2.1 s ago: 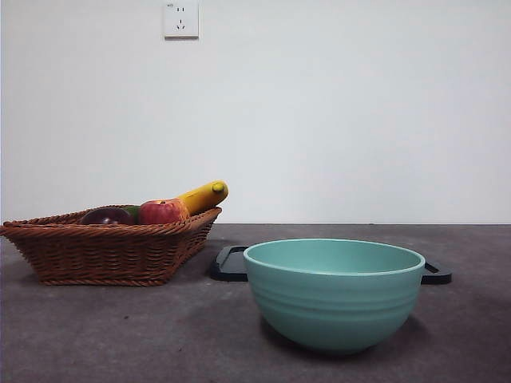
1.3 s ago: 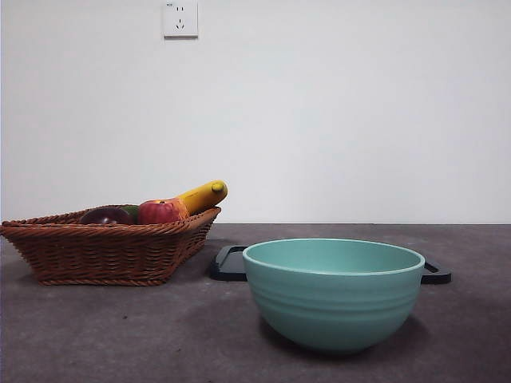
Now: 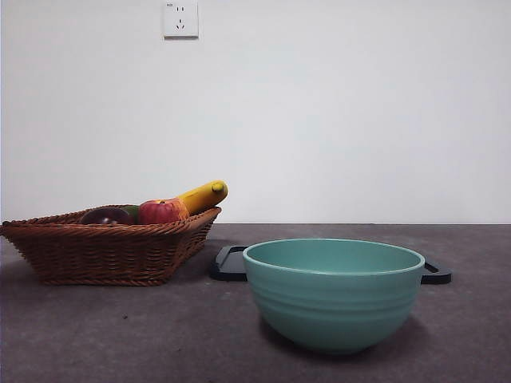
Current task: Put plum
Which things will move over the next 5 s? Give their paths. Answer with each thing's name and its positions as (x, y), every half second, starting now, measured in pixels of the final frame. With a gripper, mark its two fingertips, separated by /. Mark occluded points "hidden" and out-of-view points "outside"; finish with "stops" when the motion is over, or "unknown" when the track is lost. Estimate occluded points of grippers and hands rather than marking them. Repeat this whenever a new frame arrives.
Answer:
dark red plum: (107, 231) (107, 231) (107, 231) (107, 231) (107, 231) (107, 231) (107, 231) (106, 231) (113, 204) (167, 123) (277, 140)
left gripper: outside outside outside outside outside (75, 146)/(129, 125) (85, 207)/(140, 198) (85, 237)/(138, 233) (94, 206)/(138, 203) (145, 123)/(195, 118) (252, 144)/(312, 130)

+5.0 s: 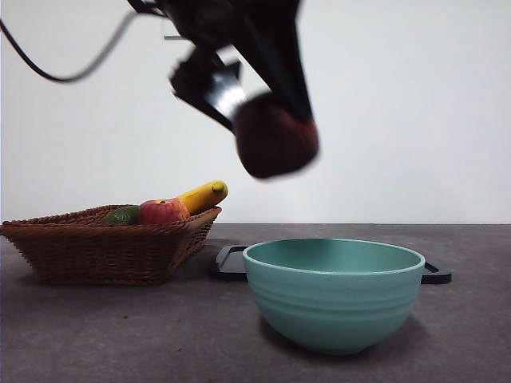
dark red plum: (275, 135) (317, 266) (326, 274) (335, 280) (335, 280) (335, 280) (335, 280) (335, 280) (335, 280) (334, 279) (319, 213)
teal bowl: (334, 294) (334, 294) (334, 294) (334, 294) (334, 294) (334, 294) (334, 294) (334, 294) (334, 294) (332, 294) (314, 226)
left gripper: (251, 139)/(310, 124) (295, 268)/(357, 280) (302, 268)/(364, 281) (310, 251)/(373, 258) outside (5, 70)/(0, 8) (6, 69)/(0, 8) (8, 68)/(0, 8) stops
right gripper: outside outside outside outside outside outside outside outside (384, 198)/(433, 226) (368, 270)/(393, 274) (353, 211)/(365, 213)

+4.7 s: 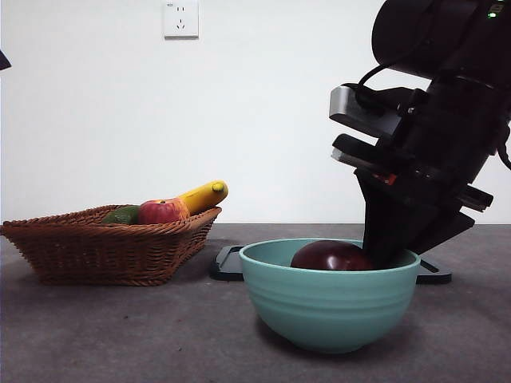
dark red plum: (332, 278) (311, 175) (313, 222) (314, 233) stops
teal bowl: (330, 293) (305, 186) (309, 230) (311, 241) stops
left gripper: (10, 67)/(0, 8) (12, 66)/(0, 8) (14, 66)/(0, 8) (14, 65)/(0, 8) (14, 65)/(0, 8) (14, 65)/(0, 8) (15, 65)/(0, 8) (64, 54)/(77, 3) (186, 94)/(218, 60) (270, 154)/(313, 136) (292, 213)/(335, 210)
right gripper: (370, 271)/(386, 272) (342, 176)/(352, 179) (341, 219)/(351, 220) (349, 167)/(373, 169) (402, 85)/(432, 100) (460, 30)/(488, 56) (487, 21)/(509, 51) (487, 22)/(509, 52) (485, 19)/(509, 50) (487, 20)/(509, 52) (493, 24)/(509, 55)

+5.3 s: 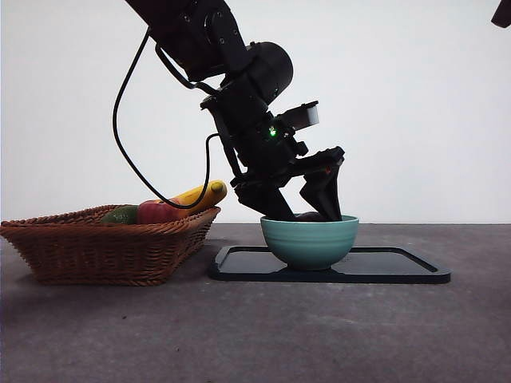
dark red plum: (312, 232) (314, 233) (315, 176) (224, 4) (108, 20) (92, 135) (101, 211) (103, 230) stops
left gripper: (297, 229)/(339, 228) (303, 229)/(338, 228) (300, 169)/(336, 168) outside (62, 18)/(106, 8) (78, 127)/(117, 122) (90, 205)/(129, 202) (90, 226)/(135, 224) (79, 163)/(130, 153) (66, 82)/(106, 34) (30, 73)/(36, 0)
right gripper: (495, 25)/(509, 56) (495, 25)/(509, 56) (495, 25)/(509, 56) (493, 24)/(509, 55) (486, 19)/(509, 51) (483, 17)/(509, 49) (483, 16)/(508, 49) (482, 16)/(507, 49) (481, 16)/(507, 49) (477, 14)/(504, 47) (476, 13)/(503, 47)

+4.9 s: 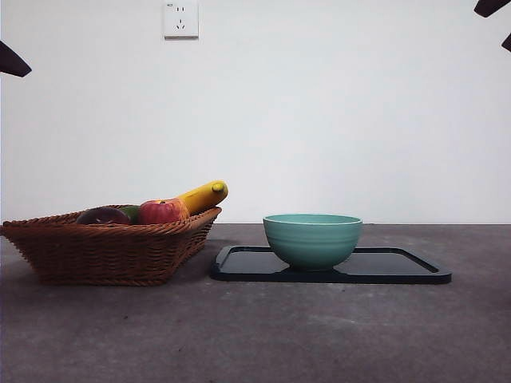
teal bowl: (313, 241) (313, 241) (313, 241) (313, 241) (313, 241) (317, 223) (335, 110) (341, 206) (338, 282) (336, 293) (336, 293)
right gripper: (477, 14)/(504, 47) (464, 7)/(495, 45) (382, 85)/(424, 106) (341, 189)/(379, 201) (345, 226)/(365, 231) (353, 209)/(360, 210) (376, 96)/(385, 100) (381, 174)/(396, 178) (378, 252)/(394, 255) (364, 255)/(396, 259) (376, 80)/(412, 108)

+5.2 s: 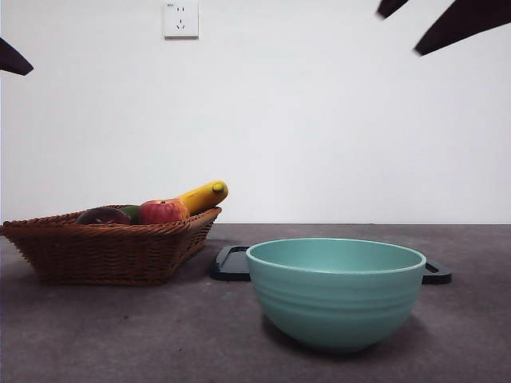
left gripper: (31, 71)/(36, 0) (31, 71)/(36, 0) (32, 70)/(37, 1) (42, 43)/(51, 21) (45, 36)/(50, 29) (45, 36)/(50, 29) outside outside outside outside outside
right gripper: (380, 15)/(418, 53) (463, 0)/(479, 33) (463, 0)/(479, 32) (458, 0)/(468, 13) (458, 2)/(465, 9) stops

